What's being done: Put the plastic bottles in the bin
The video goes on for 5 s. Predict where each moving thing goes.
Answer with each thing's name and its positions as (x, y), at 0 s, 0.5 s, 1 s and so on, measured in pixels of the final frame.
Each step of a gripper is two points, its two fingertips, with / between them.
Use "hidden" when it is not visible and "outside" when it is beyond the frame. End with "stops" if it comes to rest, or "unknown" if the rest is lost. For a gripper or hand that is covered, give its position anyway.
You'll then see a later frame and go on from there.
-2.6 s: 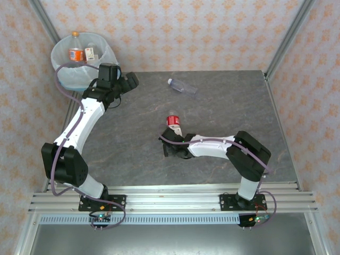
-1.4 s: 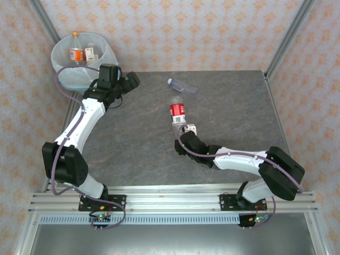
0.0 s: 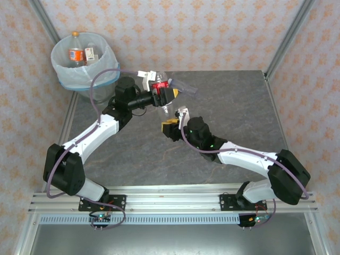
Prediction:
red-label plastic bottle: (164, 94) (164, 89) (165, 87) (161, 88) (129, 63) (97, 39) (90, 32) (92, 35) (95, 52) stops
robot's left gripper: (168, 90)/(177, 91) (169, 85)/(176, 87) (167, 85)/(174, 85) (160, 84)/(169, 83) (116, 56)/(129, 52) (74, 29)/(87, 22) (72, 33)/(85, 26) (82, 47)/(98, 35) (81, 34)/(98, 22) (94, 53)/(110, 41) (100, 57)/(114, 45)
robot's right gripper: (163, 124)/(167, 122) (163, 117)/(168, 115) (164, 114)/(173, 111) (162, 116)/(179, 111) (171, 113)/(189, 112) (175, 112)/(194, 111) (186, 98)/(204, 97) (187, 90)/(201, 85) (186, 97)/(198, 91) (186, 97)/(196, 91) (187, 96)/(193, 92)

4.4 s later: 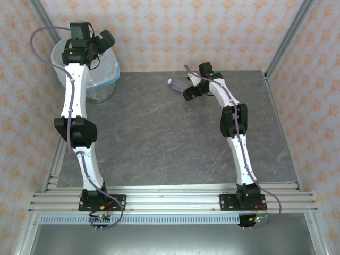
clear bottle with white cap: (183, 87) (182, 87) (180, 86) (176, 85) (169, 87) (163, 88) (161, 86) (152, 83) (137, 76) (109, 56) (85, 42)
robot's left gripper: (92, 50)/(108, 38) (97, 55)/(112, 43) (122, 62)/(137, 53) (141, 79)/(154, 71) (154, 83)/(166, 76) (155, 79)/(166, 72) (156, 85)/(168, 77) (158, 81)/(165, 77) (132, 68)/(139, 64) (86, 29)/(97, 24) (64, 32)/(75, 26)
robot's right gripper: (186, 97)/(197, 91) (187, 96)/(194, 92) (187, 96)/(193, 92) (186, 98)/(192, 94) (172, 107)/(179, 104) (165, 106)/(172, 105) (163, 101)/(169, 100) (157, 103)/(169, 100) (176, 97)/(193, 95) (195, 97)/(213, 99) (198, 98)/(217, 101)

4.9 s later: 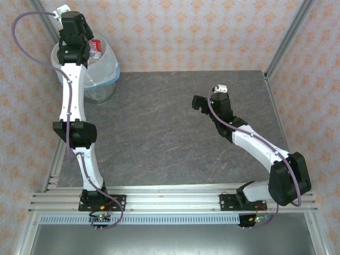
clear bottle with white cap: (87, 40) (78, 48) hidden hidden hidden hidden hidden hidden hidden hidden hidden
robot's left gripper: (67, 30)/(78, 24) (57, 44)/(68, 38) (62, 50)/(74, 43) (65, 47)/(77, 35) (77, 51)/(93, 38) (78, 81)/(97, 71) (79, 122)/(97, 111) (91, 119)/(110, 113) (98, 122)/(117, 118) stops
robot's right gripper: (198, 97)/(216, 100) (201, 99)/(220, 102) (201, 100)/(220, 103) (203, 102)/(222, 105) (206, 103)/(225, 106) (213, 103)/(233, 107) (229, 108)/(248, 114) (233, 113)/(251, 119) (234, 114)/(252, 120) (232, 114)/(250, 119) (228, 115)/(246, 118)

